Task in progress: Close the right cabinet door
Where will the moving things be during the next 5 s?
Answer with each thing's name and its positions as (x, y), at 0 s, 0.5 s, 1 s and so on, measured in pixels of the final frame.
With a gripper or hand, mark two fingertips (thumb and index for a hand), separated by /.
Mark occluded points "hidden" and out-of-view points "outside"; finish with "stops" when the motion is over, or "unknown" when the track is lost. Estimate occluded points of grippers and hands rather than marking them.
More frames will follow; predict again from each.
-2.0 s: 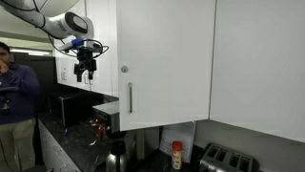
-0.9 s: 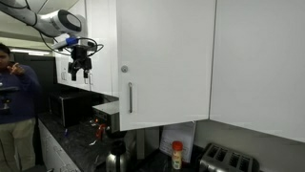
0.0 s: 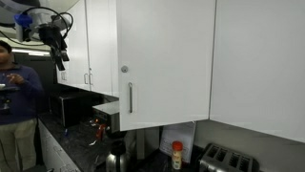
human hand: (10, 81)/(7, 76) (7, 101)/(1, 107) (6, 101)/(1, 107) (6, 101)/(1, 107) (6, 101)/(1, 107) (6, 101)/(0, 107) (5, 101)/(1, 105) (5, 95)/(4, 97) (5, 89)/(8, 89) (6, 86)/(12, 85) (8, 86)/(13, 85)
gripper: (67, 61)/(63, 70) (61, 49)/(62, 61) (61, 45)/(67, 58) (78, 42)/(83, 55) (90, 41)/(93, 53) (94, 42)/(96, 54) (94, 41)/(96, 53) (99, 35)/(100, 48) (109, 33)/(109, 45) (119, 40)/(116, 48) (122, 45)/(116, 52)

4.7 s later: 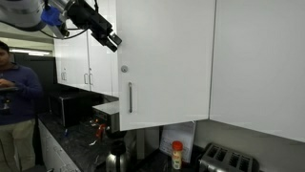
white cabinet door: (165, 62) (165, 61) (166, 60) (167, 59) (168, 58) (170, 57) (173, 57) (174, 56) (176, 56) (178, 56) (180, 55)
human hand: (8, 86)/(14, 85) (8, 86)/(13, 85) (8, 85)/(13, 84) (8, 84)/(13, 84) (8, 84)/(12, 84) (3, 65)/(2, 61) stops
gripper: (121, 43)/(116, 50) (123, 47)/(116, 53) (125, 52)/(117, 58) (133, 58)/(122, 63) (137, 60)/(126, 65) (138, 60)/(126, 65) (137, 57)/(126, 62) (140, 58)/(129, 63) (147, 57)/(135, 62) (155, 59)/(143, 64) (158, 58)/(147, 63)

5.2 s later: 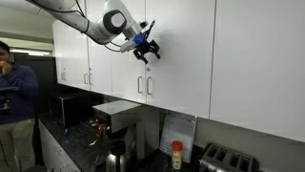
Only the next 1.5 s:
human hand: (1, 65)/(1, 62) (1, 65)/(1, 62) (2, 70)/(2, 67) (4, 82)/(7, 80)
gripper: (159, 58)/(148, 63) (159, 63)/(147, 68) (138, 62)/(126, 67) (109, 67)/(99, 70)

